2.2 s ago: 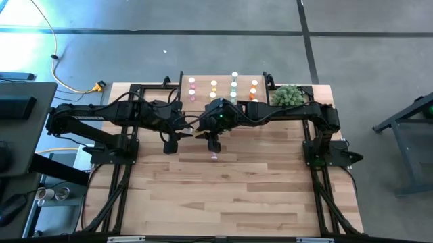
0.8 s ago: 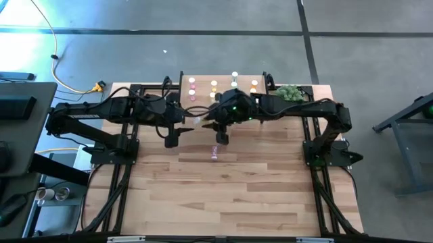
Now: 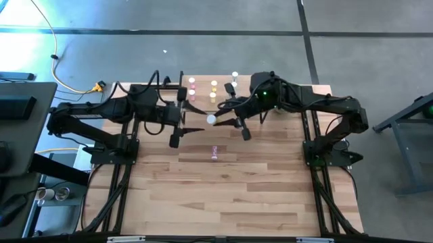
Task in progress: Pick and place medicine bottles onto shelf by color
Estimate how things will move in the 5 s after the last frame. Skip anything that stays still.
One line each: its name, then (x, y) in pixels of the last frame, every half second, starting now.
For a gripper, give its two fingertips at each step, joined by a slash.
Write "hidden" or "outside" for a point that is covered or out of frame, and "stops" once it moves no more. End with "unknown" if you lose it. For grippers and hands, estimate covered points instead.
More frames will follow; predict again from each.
yellow bottle with white cap: (215, 120) (210, 123) (206, 135) (203, 148) (200, 158) (195, 165) (194, 164) (195, 163) (196, 153) (197, 147) (199, 144)
robot's left gripper: (207, 115)/(205, 129) (209, 119)/(207, 133) (200, 125)/(197, 139) (197, 138)/(194, 153) (200, 154)/(195, 169) (203, 157)/(200, 170) (203, 160)/(200, 168) (203, 160)/(201, 168) (204, 149)/(204, 157) (205, 141)/(205, 148) (205, 138)/(205, 145)
robot's right gripper: (214, 124)/(212, 119) (209, 128)/(208, 123) (206, 137)/(206, 132) (199, 152)/(201, 146) (195, 163)/(196, 157) (193, 168)/(195, 162) (193, 168)/(195, 162) (193, 168)/(195, 159) (197, 159)/(200, 149) (201, 150)/(204, 140) (199, 151)/(201, 141)

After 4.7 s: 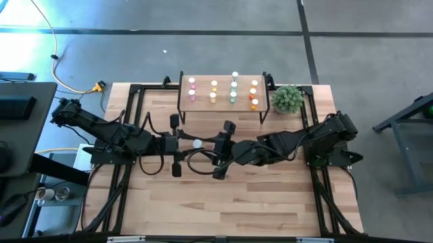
yellow bottle with white cap: (198, 146) (200, 143) (198, 134) (202, 122) (204, 117) (207, 113) stops
robot's left gripper: (205, 140)/(205, 147) (205, 137)/(205, 144) (202, 129)/(203, 135) (204, 118)/(205, 124) (206, 111)/(208, 117) (208, 110)/(209, 116) stops
robot's right gripper: (200, 151)/(203, 141) (198, 151)/(200, 141) (207, 142)/(210, 133) (216, 124)/(219, 114) (212, 118)/(213, 106) (208, 115)/(208, 103) (205, 116)/(205, 105) (206, 117)/(206, 107) (206, 113)/(207, 106) stops

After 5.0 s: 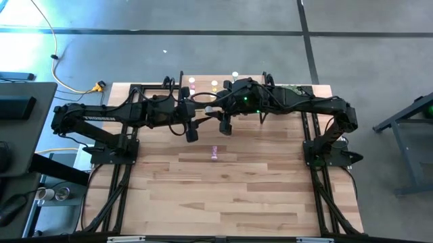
yellow bottle with white cap: (209, 111) (212, 106) (217, 91) (222, 68) (224, 67) (223, 76) (214, 99) hidden hidden hidden (215, 101)
robot's left gripper: (210, 108)/(212, 117) (205, 102)/(209, 113) (198, 98)/(202, 109) (190, 102)/(193, 113) (193, 111)/(196, 120) stops
robot's right gripper: (206, 113)/(207, 106) (208, 110)/(209, 104) (212, 95)/(214, 90) (218, 68)/(221, 63) (223, 54)/(226, 50) (220, 79)/(222, 75) (212, 103)/(214, 98) (209, 105)/(212, 101) (210, 103)/(212, 98) stops

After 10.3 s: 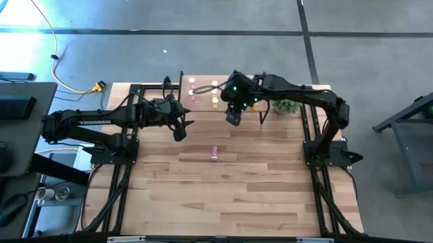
robot's left gripper: (191, 112)/(194, 121) (185, 116)/(188, 125) (183, 120)/(186, 128) (183, 125)/(187, 132) (184, 130)/(187, 137) (184, 135)/(187, 142) (184, 135)/(187, 143) (184, 135)/(187, 143) (185, 135)/(187, 143) (185, 135)/(187, 143) (184, 129)/(187, 138)
robot's right gripper: (225, 112)/(228, 105) (227, 135)/(230, 129) (225, 141)/(223, 134) (219, 151)/(213, 146) (220, 157)/(213, 154) (218, 154)/(212, 151) (221, 152)/(215, 148) (221, 155)/(216, 150) (223, 155)/(219, 151) (222, 155)/(220, 152) (218, 152)/(216, 149)

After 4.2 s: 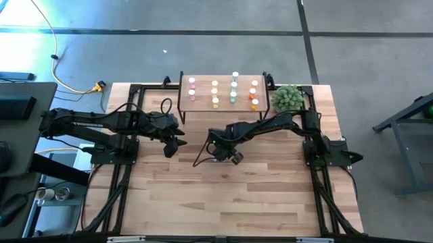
purple bottle with white cap: (214, 153) (211, 149) (208, 146) (203, 143) (195, 135) (189, 134) (186, 134) (185, 134) (185, 134) (185, 134) (183, 129)
robot's left gripper: (185, 135)/(187, 143) (184, 134)/(187, 142) (184, 124)/(186, 133) (181, 122)/(183, 132) (181, 128)/(182, 138) (182, 127)/(182, 137) (182, 127)/(182, 137) (182, 131)/(182, 138) (182, 132)/(182, 137) (182, 131)/(182, 136) (180, 128)/(180, 133)
robot's right gripper: (222, 155)/(219, 151) (221, 154)/(219, 152) (215, 150)/(214, 147) (209, 146)/(208, 143) (199, 137)/(199, 134) (192, 135)/(192, 132) (189, 137)/(190, 134) (187, 138)/(188, 134) (187, 138)/(187, 134) (189, 139)/(189, 132) (196, 129)/(196, 121)

